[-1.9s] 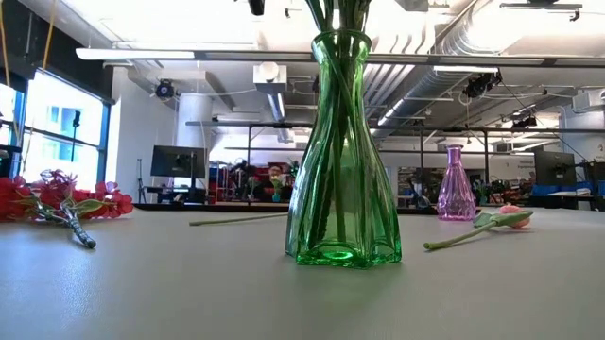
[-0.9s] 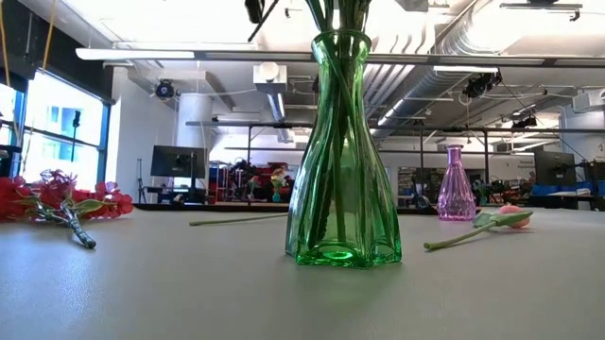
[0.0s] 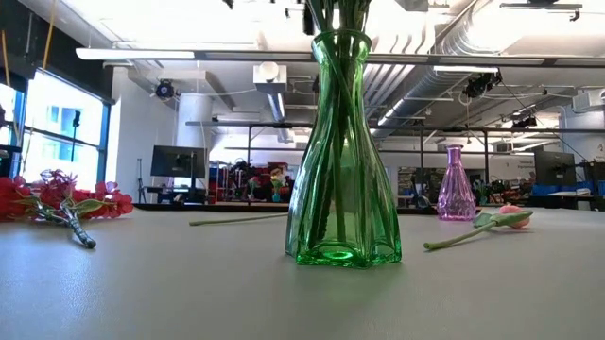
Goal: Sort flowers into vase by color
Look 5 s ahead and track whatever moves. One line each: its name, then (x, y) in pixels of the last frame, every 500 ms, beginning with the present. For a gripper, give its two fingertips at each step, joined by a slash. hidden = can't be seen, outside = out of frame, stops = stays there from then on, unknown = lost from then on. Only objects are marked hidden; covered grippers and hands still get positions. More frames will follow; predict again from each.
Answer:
bright red flower bunch with green stems: (305, 13) hidden hidden hidden (452, 24) (454, 31) (455, 38) (455, 45) (455, 51) (451, 62) (447, 74)
robot's right gripper: outside outside outside (436, 12)/(436, 12) (448, 18)/(448, 18) (451, 17)/(451, 17) (453, 38)/(453, 38) (452, 66)/(452, 66) (451, 56)/(451, 56) (455, 64)/(455, 64) (447, 83)/(448, 83)

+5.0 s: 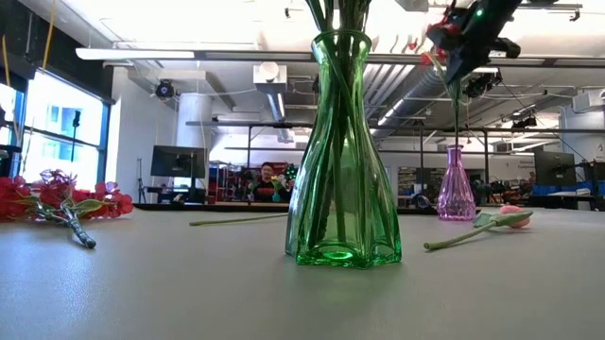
bright red flower bunch with green stems: (447, 74) (439, 105) stops
robot's left gripper: outside outside outside outside outside outside (277, 58)/(283, 50) (179, 81)/(188, 75) (90, 148)/(111, 143) (41, 187)/(69, 185) (33, 218)/(94, 211)
robot's right gripper: (447, 83)/(448, 83) (435, 119)/(447, 121) (433, 116)/(453, 119) (444, 69)/(462, 75) (434, 24)/(448, 37) (425, 9)/(442, 25) (412, 10)/(430, 26) (409, 18)/(427, 33) (404, 29)/(422, 43) (392, 41)/(411, 55) (394, 41)/(411, 55)

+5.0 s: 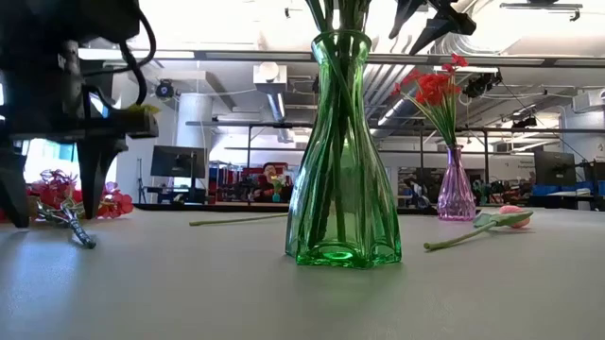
crimson flower branch with dark stem: (61, 201) (61, 201) (155, 158) (218, 69) hidden hidden hidden (304, 14) hidden hidden (497, 36)
robot's left gripper: (33, 218)/(94, 211) (57, 223)/(88, 219) (120, 191)/(120, 190) (198, 77)/(198, 77) outside outside outside outside outside outside outside
robot's right gripper: (394, 41)/(411, 55) (395, 46)/(413, 59) (394, 45)/(412, 58) (375, 20)/(392, 38) outside outside outside outside outside outside outside

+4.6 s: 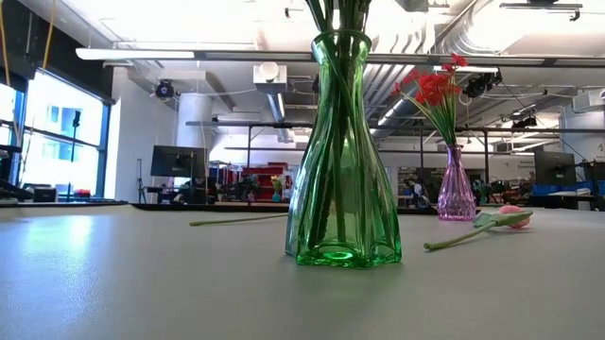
crimson flower branch with dark stem: hidden (497, 36) (515, 34) (512, 34) (504, 30) (496, 27) (491, 29) (485, 33) (489, 40) (507, 49) (511, 53)
robot's right gripper: outside outside outside outside outside outside outside outside outside (521, 32)/(521, 32) (519, 39)/(519, 39)

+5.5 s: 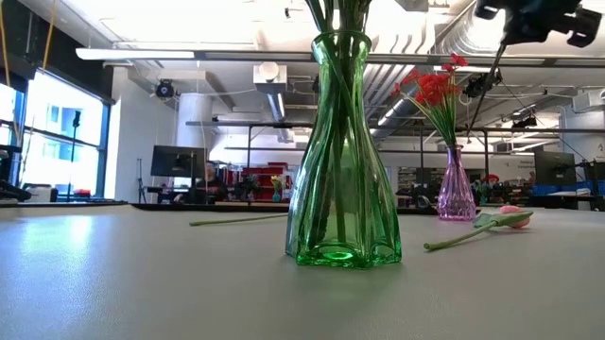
crimson flower branch with dark stem: (499, 55) (477, 52) (466, 52) (460, 56) (457, 57) (455, 55) stops
robot's right gripper: (503, 42)/(503, 42) (476, 58)/(476, 58) (463, 72)/(464, 72) (450, 91)/(467, 94) (445, 105)/(458, 107) (456, 60)/(467, 63) (458, 89)/(459, 89) (461, 107)/(461, 107) (467, 73)/(475, 79) (479, 66)/(493, 76) (460, 77)/(469, 81)

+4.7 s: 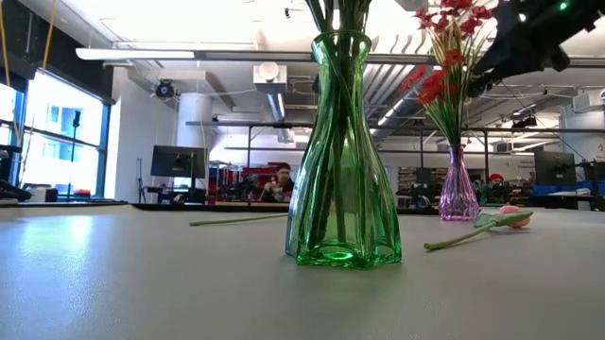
robot's right gripper: (474, 73)/(485, 79) (461, 78)/(470, 80) (453, 85)/(457, 86) (467, 108)/(468, 108) (466, 77)/(469, 78) outside/(466, 6) outside outside outside outside outside

